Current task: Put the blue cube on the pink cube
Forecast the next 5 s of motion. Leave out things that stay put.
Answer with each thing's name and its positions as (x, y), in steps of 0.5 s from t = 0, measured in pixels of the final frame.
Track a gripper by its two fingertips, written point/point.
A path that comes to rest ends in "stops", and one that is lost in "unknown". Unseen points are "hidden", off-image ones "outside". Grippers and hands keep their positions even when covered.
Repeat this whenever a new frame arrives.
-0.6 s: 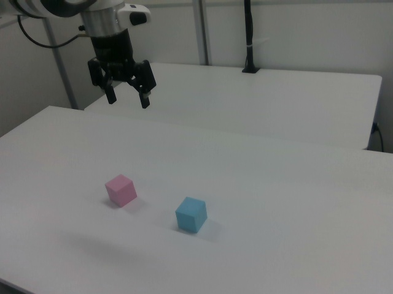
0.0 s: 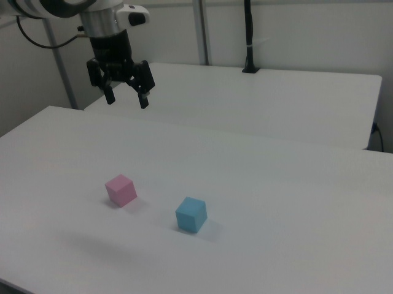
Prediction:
blue cube: (191, 214) (191, 214) (191, 214) (191, 214) (191, 214) (191, 214) (191, 214) (191, 214) (191, 214) (178, 206) (165, 197)
gripper: (144, 107)/(113, 103) (144, 107)/(113, 103) (143, 107)/(113, 103) (140, 108)/(110, 105) (140, 109)/(110, 106) (143, 113)/(112, 110) (177, 137)/(142, 135) (204, 182)/(172, 179) (209, 208)/(179, 203) (204, 210)/(176, 204) (195, 214)/(177, 210)

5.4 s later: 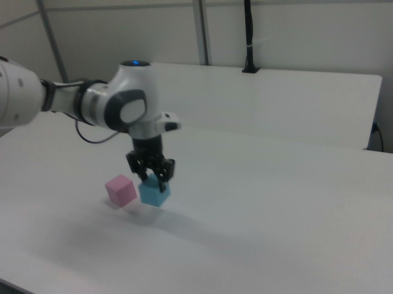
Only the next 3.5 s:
blue cube: (154, 190) (138, 183) (122, 176) (111, 171) (112, 174) stops
gripper: (161, 191)/(146, 187) (117, 155)/(105, 150) (109, 168)/(99, 163) (116, 172)/(106, 168) (122, 173)/(104, 167) (119, 146)/(101, 141) (132, 130)/(108, 126) (151, 117)/(122, 113)

